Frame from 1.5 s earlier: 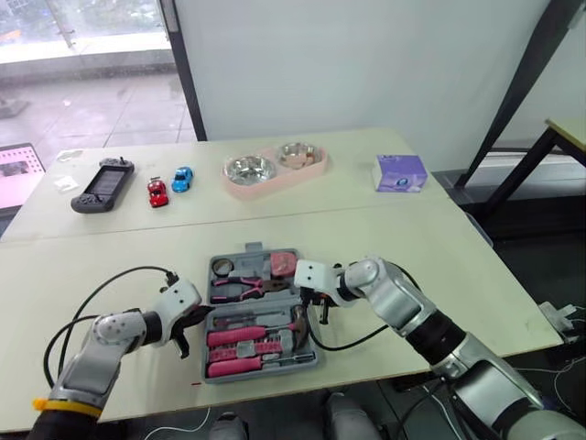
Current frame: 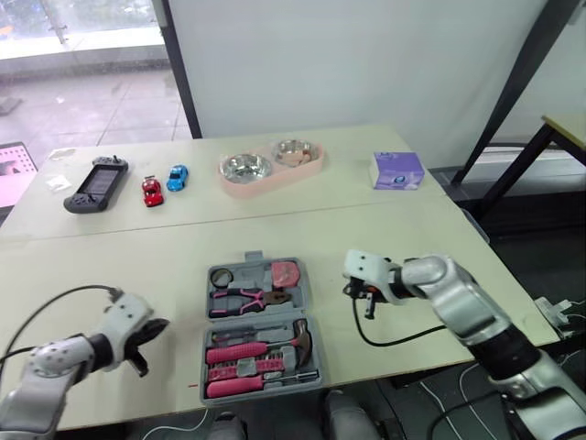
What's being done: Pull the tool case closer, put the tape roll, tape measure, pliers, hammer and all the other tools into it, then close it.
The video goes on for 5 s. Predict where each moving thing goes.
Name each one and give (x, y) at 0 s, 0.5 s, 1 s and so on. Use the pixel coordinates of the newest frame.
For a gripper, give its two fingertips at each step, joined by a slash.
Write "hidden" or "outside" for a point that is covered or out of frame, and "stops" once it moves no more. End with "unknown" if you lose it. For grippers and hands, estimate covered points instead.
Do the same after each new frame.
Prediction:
grey plastic tool case: (260, 326) (260, 326) (260, 326) (260, 326) (259, 326) (258, 325) (254, 323) stops
left gripper: (169, 322)/(167, 324) (205, 343)/(202, 347) (227, 358)/(225, 362) (231, 360)/(229, 364) (233, 359)/(231, 363) (235, 357)/(233, 361) (234, 357)/(232, 360) (232, 359)/(230, 363) (231, 361)/(229, 365) (208, 343)/(206, 347) (156, 347)/(154, 351)
right gripper: (343, 291)/(349, 284) (335, 304)/(344, 285) (329, 309)/(344, 285) (316, 299)/(330, 282) (295, 283)/(305, 277) (275, 267)/(279, 271) (273, 267)/(278, 271) (271, 269)/(276, 273) (272, 271)/(277, 275) (272, 271)/(277, 275) (278, 277)/(286, 267)

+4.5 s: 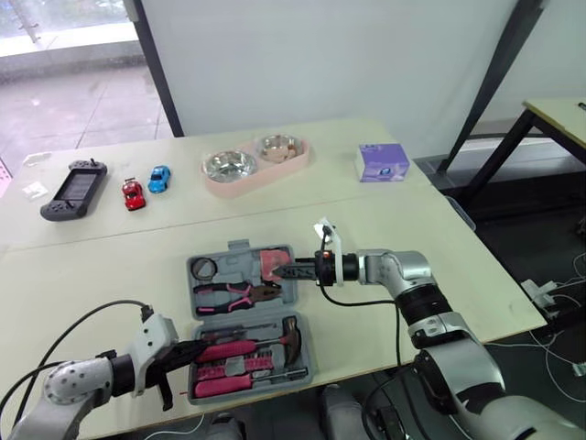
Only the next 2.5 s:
grey plastic tool case: (249, 321) (249, 323) (250, 349) (250, 355) stops
left gripper: (208, 343)/(206, 347) (156, 347)/(154, 351) (146, 342)/(144, 346) (145, 333)/(143, 337) (142, 331)/(140, 334) (139, 330)/(137, 334)
right gripper: (272, 271)/(277, 275) (278, 277)/(286, 267) (337, 314)/(335, 286) (363, 317)/(361, 278) (372, 318)/(371, 277) (379, 322)/(378, 281)

